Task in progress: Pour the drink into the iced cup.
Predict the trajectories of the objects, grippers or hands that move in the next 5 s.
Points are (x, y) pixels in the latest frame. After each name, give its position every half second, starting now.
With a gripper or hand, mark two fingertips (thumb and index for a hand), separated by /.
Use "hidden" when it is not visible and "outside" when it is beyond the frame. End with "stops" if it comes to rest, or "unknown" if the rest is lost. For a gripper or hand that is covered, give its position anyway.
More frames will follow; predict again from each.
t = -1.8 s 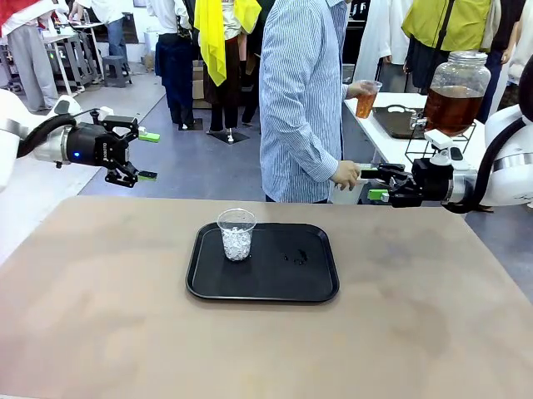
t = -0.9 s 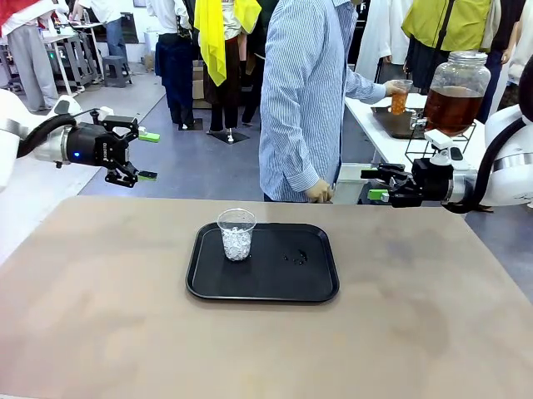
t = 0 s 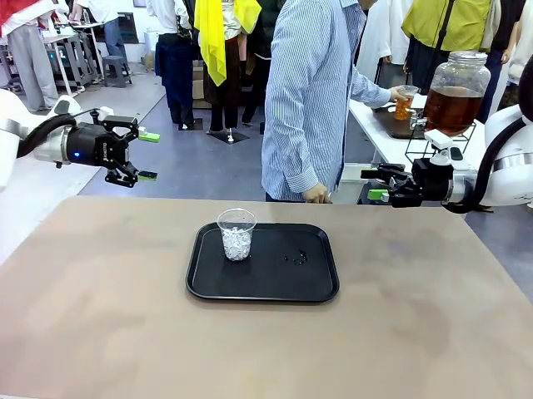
hand on the left: (330, 199)/(325, 204) (311, 204)/(306, 210) (293, 205)/(288, 213) (288, 204)/(283, 212) (268, 195)/(264, 203) (244, 184)/(241, 192) (220, 173)/(219, 181) (221, 176)/(223, 190) (228, 182)/(233, 204) (228, 182)/(233, 204) (228, 186)/(233, 208)
hand on the right: (407, 99)/(409, 91) outside outside outside outside outside (316, 192)/(319, 195) (313, 193)/(316, 196) (310, 195)/(313, 197) stops

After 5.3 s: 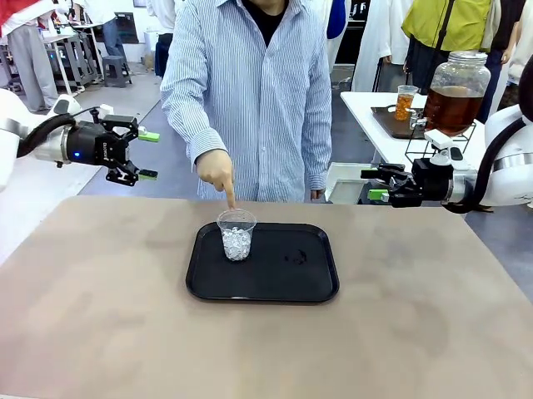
hand on the left: (227, 185)/(232, 209) (232, 183)/(236, 206) (231, 181)/(235, 204) stops
hand on the right: (312, 197)/(316, 199) (321, 199)/(326, 201) (323, 200)/(327, 203) (324, 201)/(328, 204) stops
robot's left gripper: (159, 141)/(158, 174) (156, 149)/(159, 167) (156, 152)/(159, 168) (157, 165)/(163, 166) (161, 188)/(167, 175) (161, 188)/(167, 175) (168, 202)/(175, 183) (183, 219)/(188, 196) (188, 227)/(193, 204) (188, 227)/(193, 205) (195, 239)/(199, 218)

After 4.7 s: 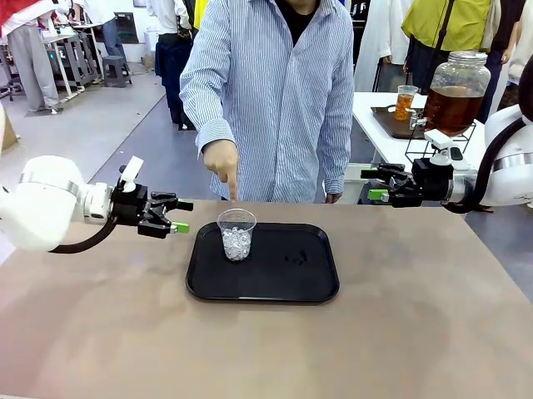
clear plastic cup with ice: (236, 235) (236, 235) (236, 235) (236, 235) (236, 235) (236, 235) (237, 235) (238, 234) (239, 233) (243, 227) (252, 195)
hand on the left: (232, 178)/(234, 202) (232, 179)/(235, 203) (226, 164)/(225, 180) (219, 148)/(214, 157) (215, 169)/(209, 175) (217, 180)/(211, 186) (218, 185)/(212, 190) (223, 185)/(216, 190) (226, 186)/(220, 191) (228, 187)/(223, 192) (229, 188)/(224, 193)
robot's left gripper: (190, 231)/(194, 209) (198, 241)/(202, 220) (208, 244)/(212, 223) (217, 244)/(220, 222) (222, 246)/(225, 225) (228, 246)/(231, 224) (234, 249)/(238, 227) (238, 247)/(240, 225) (242, 246)/(244, 229) (244, 243)/(246, 227) (261, 201)/(261, 185)

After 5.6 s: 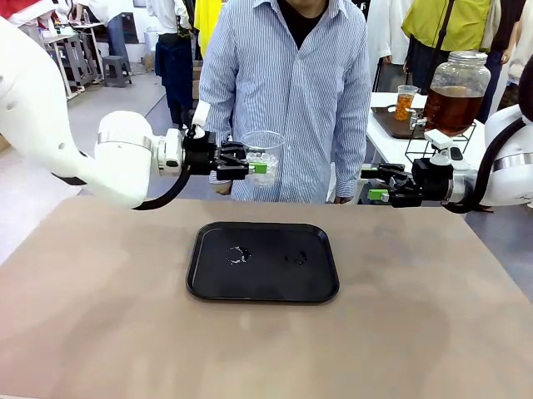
clear plastic cup with ice: (263, 158) (264, 160) (264, 160) (264, 160) (264, 160) (264, 160) (264, 160) (264, 159) (265, 154) (265, 149) (263, 145)
hand on the left: (231, 190)/(225, 195) (235, 190)/(230, 197) (264, 149)/(259, 158) (289, 119)/(269, 124) (289, 129)/(260, 132) (285, 144)/(255, 151) (284, 143)/(255, 151) (284, 143)/(254, 151) (283, 138)/(255, 147) (284, 130)/(255, 140) (281, 126)/(252, 136)
robot's left gripper: (267, 169)/(266, 155) (268, 171)/(267, 157) (268, 171)/(267, 157) (268, 171)/(267, 157) (268, 171)/(267, 157) (268, 171)/(267, 157) (268, 171)/(267, 157) (268, 171)/(267, 157) (263, 172)/(262, 154) (247, 172)/(246, 154) (202, 192)/(207, 172)

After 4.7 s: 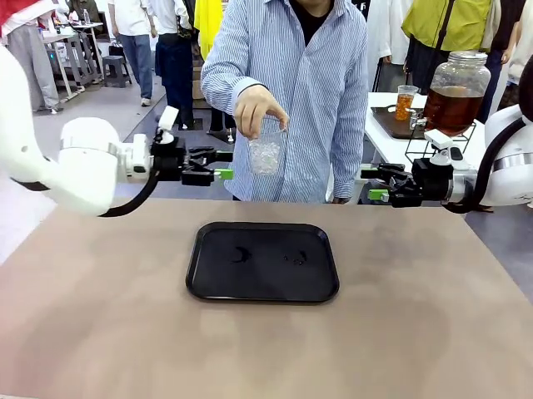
clear plastic cup with ice: (266, 146) (261, 145) (260, 146) (259, 149) (277, 155) (336, 145) (376, 127) (390, 136) (401, 142) stops
hand on the left: (284, 127)/(255, 137) (279, 126)/(251, 135) (277, 128)/(250, 138) (276, 131)/(252, 141) (289, 136)/(280, 149) (354, 133)/(352, 141) (391, 117)/(388, 126) (415, 108)/(412, 115) (419, 106)/(416, 111) (421, 106)/(419, 111) (425, 109)/(424, 114)
hand on the right: (332, 204)/(336, 207) (331, 203)/(336, 205) (330, 201)/(335, 202) (327, 198)/(331, 199) (310, 187)/(314, 190) (322, 140)/(327, 143) (366, 129)/(376, 126) (385, 137)/(392, 131) (398, 143)/(404, 136) stops
robot's left gripper: (231, 177)/(231, 159) (186, 201)/(193, 179) (168, 205)/(176, 181) stops

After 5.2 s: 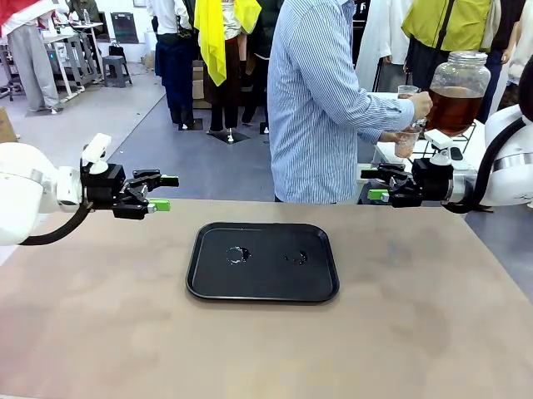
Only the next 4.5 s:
clear plastic cup with ice: (406, 141) (406, 141) (406, 141) (406, 141) (405, 141) (404, 141) (401, 142) (385, 136) (394, 99) (405, 115)
hand on the left: (426, 111)/(426, 115) (426, 111)/(426, 115) (426, 111)/(426, 115) (426, 111)/(426, 115) (425, 111)/(424, 115) (419, 111)/(418, 115) (416, 111)/(415, 116) (420, 96)/(422, 103) (365, 160)/(360, 168) (320, 200)/(315, 207)
hand on the right: (401, 140)/(406, 136) (401, 140)/(406, 136) (401, 140)/(406, 136) (401, 140)/(406, 136) (401, 140)/(406, 136) (399, 140)/(405, 136) (396, 140)/(401, 136) (382, 133)/(389, 128) (394, 100)/(401, 91) (419, 111)/(424, 102)

